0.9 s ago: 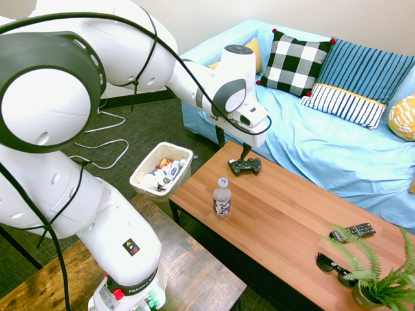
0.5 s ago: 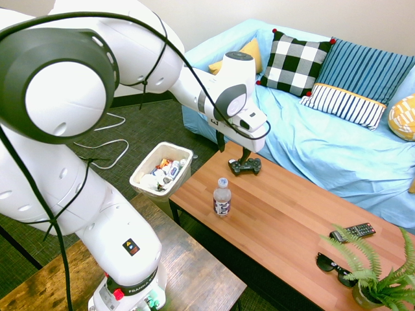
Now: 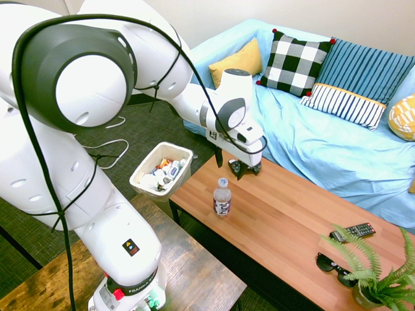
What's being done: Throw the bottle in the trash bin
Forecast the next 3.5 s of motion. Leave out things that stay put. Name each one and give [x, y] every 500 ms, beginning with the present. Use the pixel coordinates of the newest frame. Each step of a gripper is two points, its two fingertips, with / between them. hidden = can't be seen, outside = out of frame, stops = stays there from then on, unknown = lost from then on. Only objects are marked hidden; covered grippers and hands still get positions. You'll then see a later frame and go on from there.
clear plastic bottle: [222, 199] [222, 199] [222, 199] [222, 199] [222, 197] [204, 143] [173, 136] [169, 143]
robot gripper: [220, 167]/[238, 179] [214, 177]/[231, 189] [213, 178]/[230, 190] [215, 180]/[226, 188] [218, 180]/[226, 185] [194, 125]/[201, 129] [162, 121]/[168, 123] [158, 128]/[164, 130]

